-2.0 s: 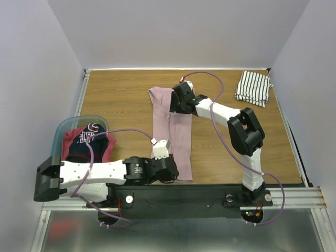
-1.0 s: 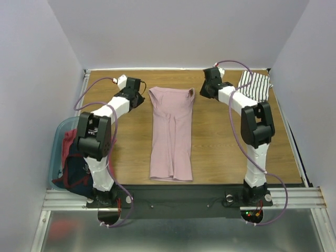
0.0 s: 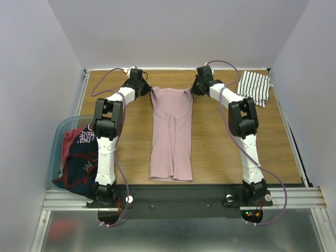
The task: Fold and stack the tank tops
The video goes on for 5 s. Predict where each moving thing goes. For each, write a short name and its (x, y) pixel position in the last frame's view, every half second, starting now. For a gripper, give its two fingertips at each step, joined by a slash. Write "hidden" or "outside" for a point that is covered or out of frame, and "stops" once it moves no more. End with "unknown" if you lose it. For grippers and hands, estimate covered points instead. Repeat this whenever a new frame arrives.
pink tank top: (172, 134) (172, 134) (172, 134) (172, 134) (172, 131) (173, 123) (173, 121) stops
robot's left gripper: (150, 90)/(151, 89) (156, 89)/(157, 89) (160, 86)/(160, 86) (162, 87)/(162, 87) (164, 89)/(165, 89) (164, 82)/(168, 78) (164, 64)/(170, 60) (155, 86)/(159, 81) (153, 153)/(159, 149) (149, 162)/(156, 157) (152, 161)/(159, 156)
robot's right gripper: (192, 91)/(192, 91) (192, 92)/(192, 92) (194, 88)/(195, 88) (188, 89)/(190, 89) (185, 91)/(186, 92) (182, 82)/(185, 84) (180, 77)/(187, 81) (188, 85)/(197, 90) (193, 148)/(202, 150) (193, 157)/(201, 160) (192, 157)/(198, 160)

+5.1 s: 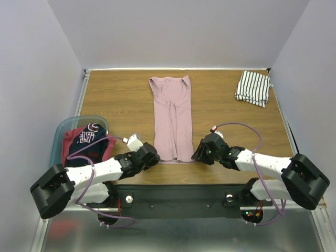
pink tank top: (173, 120) (173, 120) (172, 132) (172, 132) (172, 127) (172, 123) (172, 121) (172, 121) (172, 121) (174, 125) (175, 137)
robot's left gripper: (152, 161)/(159, 155) (158, 159)/(158, 159) (167, 176)/(167, 176) (165, 175)/(165, 175) (162, 153)/(162, 153) (159, 132)/(159, 132) (154, 124)/(159, 122) (153, 115)/(160, 111) (164, 123)/(165, 122) (165, 128)/(167, 126) (164, 141)/(167, 139)
robot's right gripper: (192, 157)/(198, 159) (191, 159)/(192, 159) (191, 174)/(191, 174) (192, 171)/(192, 171) (188, 152)/(189, 152) (187, 131)/(188, 131) (184, 119)/(193, 120) (182, 118)/(192, 119) (181, 124)/(187, 124) (182, 132)/(188, 132) (184, 144)/(194, 144)

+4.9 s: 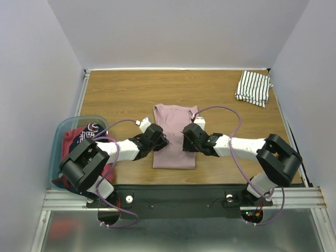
robot's left gripper: (165, 142)/(168, 140) (156, 115)/(159, 112) (145, 112)/(147, 111) (150, 110)/(151, 108) (157, 108)/(158, 107) (159, 106)/(160, 105) (161, 102)/(163, 100) (159, 103)/(164, 100) (152, 102)/(158, 98) (145, 115)/(151, 111) (144, 152)/(151, 146)
robot's right gripper: (184, 145)/(192, 146) (186, 124)/(190, 125) (170, 114)/(172, 114) (164, 112)/(166, 112) (161, 108)/(163, 109) (160, 106)/(163, 107) (162, 103)/(166, 105) (165, 101)/(171, 103) (171, 105)/(178, 107) (183, 118)/(191, 120) (187, 152)/(194, 152)

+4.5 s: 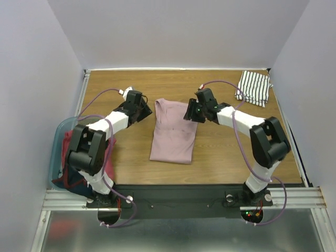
pink tank top: (175, 132) (175, 132) (175, 132) (176, 133) (176, 133) (176, 133) (176, 134) (178, 137) (181, 133) (184, 130) (186, 124)
robot's left gripper: (145, 115)/(151, 111) (144, 152)/(151, 146) (143, 155)/(149, 149) (143, 157)/(150, 152) (148, 161)/(155, 156) (152, 161)/(157, 157) (155, 160)/(155, 160) (159, 167)/(159, 167) (164, 163)/(164, 163) (165, 137)/(165, 137) (183, 97)/(183, 97)
robot's right gripper: (183, 119)/(191, 120) (187, 152)/(194, 152) (183, 154)/(186, 155) (190, 163)/(193, 163) (192, 165)/(199, 166) (187, 163)/(194, 165) (192, 164)/(192, 164) (192, 173)/(192, 173) (186, 168)/(186, 168) (195, 146)/(195, 146) (208, 124)/(208, 124)

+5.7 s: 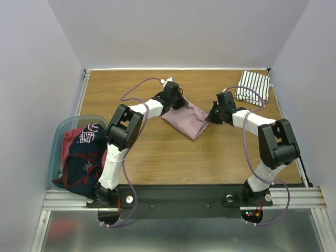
pink tank top: (187, 119) (187, 115) (188, 114) (190, 114) (191, 114) (194, 116) (195, 118) (195, 118) (195, 117) (193, 116) (191, 118)
robot's left gripper: (187, 103)/(187, 103) (182, 94)/(182, 94) (175, 91)/(181, 87) (190, 114)/(190, 114) (193, 124)/(193, 124) (199, 127)/(199, 127) (203, 115)/(204, 115) (186, 94)/(188, 93) (184, 103)/(185, 102) (170, 124)/(171, 123) (168, 117)/(170, 116)
robot's right gripper: (207, 119)/(207, 119) (209, 112)/(213, 115) (210, 104)/(219, 108) (200, 111)/(205, 112) (202, 108)/(208, 111) (207, 102)/(212, 104) (191, 96)/(197, 98) (211, 87)/(218, 90) (211, 108)/(214, 109) (192, 92)/(201, 94) (208, 91)/(221, 96)

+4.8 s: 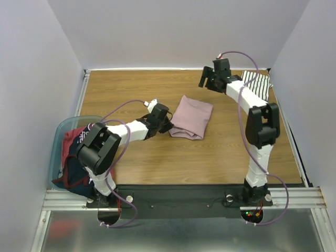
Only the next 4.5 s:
pink tank top: (191, 118) (191, 118) (190, 118) (197, 113) (209, 103) (225, 92) (236, 89) (242, 88) (245, 89) (249, 90)
robot's left gripper: (171, 126)/(173, 125) (172, 107)/(173, 107) (172, 118)/(173, 118) (169, 119)/(175, 118) (163, 103)/(169, 102) (156, 109)/(162, 109) (157, 113)/(163, 112) stops
robot's right gripper: (200, 84)/(214, 88) (204, 118)/(215, 124) (200, 112)/(208, 118) (206, 111)/(206, 111) (222, 91)/(222, 91) (241, 76)/(242, 76) (252, 66)/(253, 66) (265, 75)/(265, 75) (260, 80)/(276, 82) (255, 75)/(272, 82)

